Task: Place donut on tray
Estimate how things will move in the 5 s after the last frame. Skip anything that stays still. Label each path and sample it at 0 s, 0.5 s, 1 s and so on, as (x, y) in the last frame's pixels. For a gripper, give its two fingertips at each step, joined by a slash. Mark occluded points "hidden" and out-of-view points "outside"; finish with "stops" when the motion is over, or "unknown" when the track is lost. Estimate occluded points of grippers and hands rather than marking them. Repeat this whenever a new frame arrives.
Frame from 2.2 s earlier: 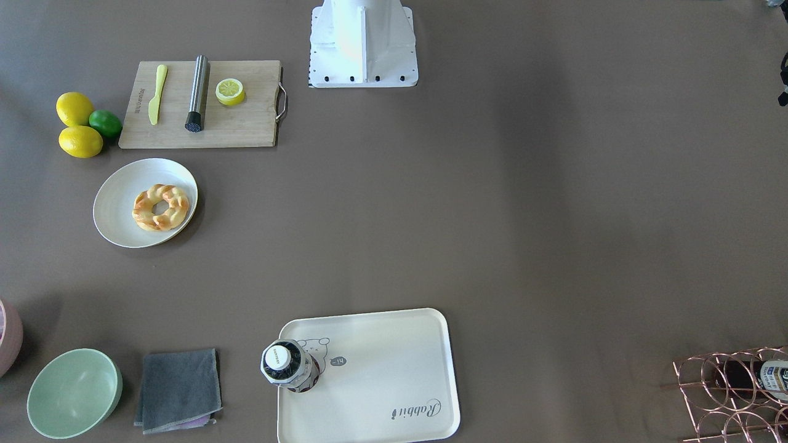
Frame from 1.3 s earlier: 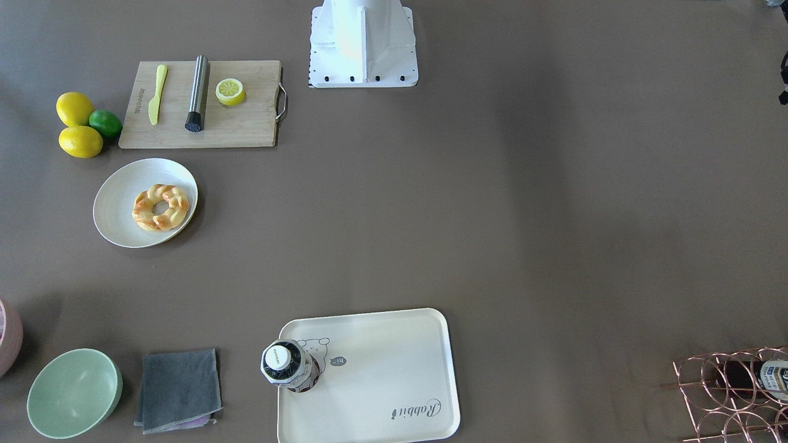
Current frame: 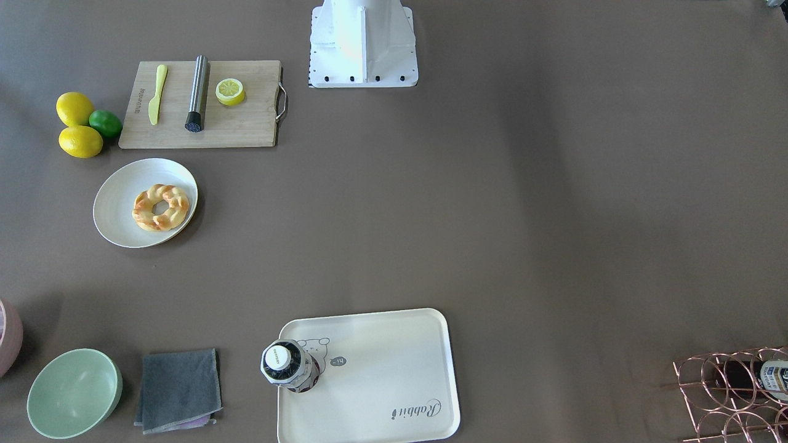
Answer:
white plate: (145, 203) (145, 203) (145, 203) (145, 203) (145, 203) (145, 203) (145, 203) (149, 203) (155, 203) (214, 193) (278, 182)
golden twisted donut: (160, 207) (160, 207) (160, 207) (160, 207) (160, 207) (160, 207) (160, 207) (164, 207) (171, 207) (230, 197) (294, 187)
robot's left gripper: outside outside outside outside/(786, 91) outside/(780, 90) outside/(772, 89) outside/(770, 91) outside/(773, 93) outside/(773, 92) outside/(773, 92) (779, 126)/(732, 119)
robot's right gripper: outside outside outside outside outside outside (92, 204)/(50, 204) (118, 216)/(85, 215) (116, 219)/(107, 219) (129, 212)/(127, 212) (206, 195)/(205, 195)

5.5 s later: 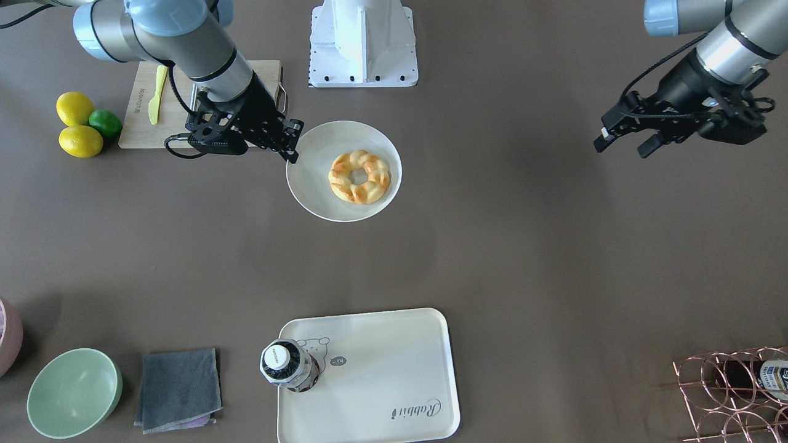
white plate: (343, 171) (358, 161) (373, 150) (384, 142) (388, 140) (391, 177) (395, 216) (403, 306) (401, 342) (396, 355) (391, 369)
golden twisted donut: (359, 177) (374, 167) (388, 156) (399, 149) (402, 148) (400, 191) (398, 237) (406, 327) (405, 363) (400, 376) (395, 390)
robot's left gripper: (649, 155)/(606, 149) (515, 152)/(474, 149) (466, 144)/(429, 142) (453, 144)/(430, 144) (442, 146)/(436, 146) (437, 147)/(435, 147) (446, 194)/(444, 195) (453, 282)/(451, 283) (451, 344)/(450, 345) (443, 353)/(442, 354) (443, 351)/(433, 355)
robot's right gripper: (294, 160)/(292, 160) (329, 137)/(327, 136) (331, 131)/(330, 131) (333, 128)/(331, 128) (337, 126)/(335, 126) (339, 128)/(325, 127) (289, 147)/(248, 139) (202, 166)/(157, 160) (112, 168)/(62, 166) (55, 165)/(2, 167) (23, 164)/outside

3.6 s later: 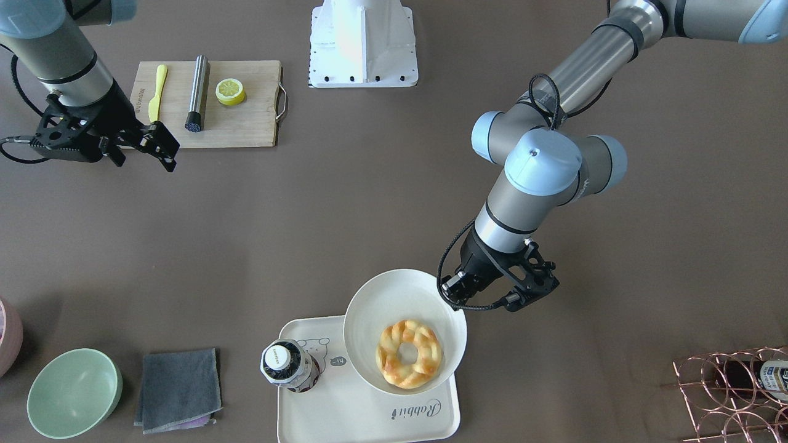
white plate: (405, 332) (400, 346) (395, 359) (390, 372) stops
golden twisted donut: (409, 353) (404, 366) (399, 380) (394, 393) stops
robot's left gripper: (455, 304)/(454, 305) (452, 351)/(451, 352) (441, 353)/(439, 354) (447, 349)/(428, 357) (511, 301)/(466, 309) (637, 215)/(585, 209) outside/(735, 151) outside/(786, 104) outside/(785, 100) outside/(786, 103) outside
robot's right gripper: (175, 168)/(128, 163) (96, 166)/(45, 165) (42, 166)/outside (18, 164)/outside outside outside outside outside outside stops

